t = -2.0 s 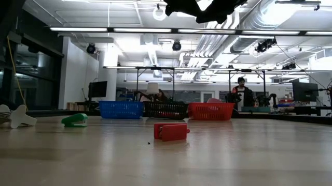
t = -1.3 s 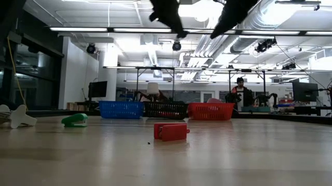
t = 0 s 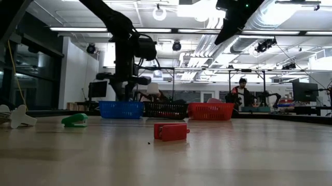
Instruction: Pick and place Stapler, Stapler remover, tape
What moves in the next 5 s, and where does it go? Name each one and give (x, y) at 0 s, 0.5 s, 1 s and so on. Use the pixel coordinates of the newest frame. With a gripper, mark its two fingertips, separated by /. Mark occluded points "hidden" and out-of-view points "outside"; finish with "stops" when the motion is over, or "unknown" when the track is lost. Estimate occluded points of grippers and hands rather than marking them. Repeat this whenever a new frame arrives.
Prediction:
robot's left gripper: (121, 101)/(126, 102) (119, 101)/(126, 102) (119, 98)/(131, 100) (115, 87)/(127, 91) (103, 79)/(114, 83) (86, 79)/(99, 84) (50, 89)/(65, 97) (20, 101)/(37, 108) (11, 110)/(30, 116) (7, 118)/(27, 122) outside/(11, 127)

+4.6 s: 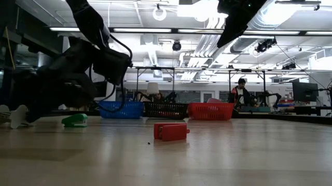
white staple remover: (16, 117) (16, 117) (11, 116) (56, 110) (115, 98) (128, 96) (128, 101) hidden hidden hidden hidden
robot's left gripper: (2, 119)/(24, 123) outside/(11, 127) outside/(7, 127) (48, 119)/(56, 119) (113, 104)/(119, 103) (126, 100)/(132, 99) (124, 101)/(130, 100) (121, 101)/(127, 100) (118, 101)/(131, 100) (116, 91)/(125, 90) (103, 92)/(98, 90)

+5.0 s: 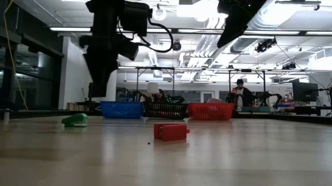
green stapler: (75, 120) (75, 120) (75, 120) (75, 120) (75, 120) (83, 118) (126, 104) (164, 91) (161, 92) (164, 98) (164, 102)
robot's left gripper: (103, 92)/(98, 90) (91, 104)/(78, 104) (91, 108)/(75, 108) (91, 119)/(76, 121) (85, 125)/(71, 128) (80, 126)/(76, 127) (134, 106)/(135, 107) (167, 90)/(170, 89) (160, 91)/(163, 90) (164, 98)/(167, 97) (161, 102)/(164, 101)

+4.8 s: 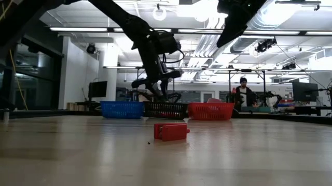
robot's left gripper: (162, 101)/(165, 100) (160, 102)/(165, 101) (158, 101)/(167, 100) (151, 88)/(157, 86) (132, 80)/(134, 79) (113, 63)/(115, 62) (73, 69)/(75, 63) (86, 58)/(87, 46) (95, 73)/(92, 63) (98, 70)/(97, 69) (102, 72)/(102, 72)
robot's right gripper: (218, 45)/(218, 47) (218, 45)/(218, 47) (219, 46)/(219, 48) (221, 47)/(221, 49) (226, 49)/(224, 51) (229, 36)/(225, 42) (219, 7)/(212, 16) (206, 23)/(196, 35) (188, 37)/(180, 50) (187, 80)/(178, 87) (181, 111)/(170, 111)

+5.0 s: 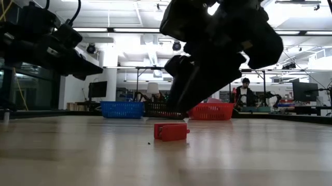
red stapler: (171, 132) (171, 132) (171, 132) (172, 129) (173, 118) (172, 104) (168, 91) (170, 89) (173, 97) (174, 104) hidden
robot's left gripper: (102, 72)/(102, 72) (102, 68)/(102, 68) (99, 76)/(99, 76) (99, 78)/(99, 78) (99, 79)/(99, 79) (98, 80)/(98, 80) (98, 80)/(98, 80) (93, 68)/(93, 68) (88, 41)/(88, 41) (83, 23)/(83, 23) (82, 21)/(82, 21)
robot's right gripper: (181, 111)/(170, 111) (185, 123)/(170, 120) (176, 138)/(163, 133) (170, 139)/(165, 137) (167, 131)/(166, 130) (169, 102)/(169, 102) (170, 97)/(170, 97) (167, 87)/(168, 87) (171, 99)/(172, 100) (174, 101)/(176, 102) (170, 99)/(177, 103)

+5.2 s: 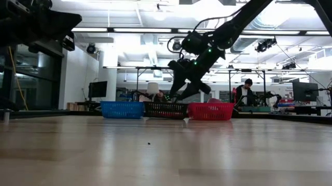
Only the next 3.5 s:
robot's left gripper: (81, 20)/(81, 20) (79, 24)/(79, 24) (79, 32)/(79, 32) (79, 32)/(79, 32) (79, 34)/(79, 34) (78, 41)/(78, 41) stops
robot's right gripper: (171, 95)/(179, 99) (186, 69)/(190, 74) (204, 35)/(206, 42) (211, 23)/(210, 33) (208, 30)/(207, 44) (238, 39)/(235, 54) (254, 42)/(250, 56) (259, 54)/(256, 67)

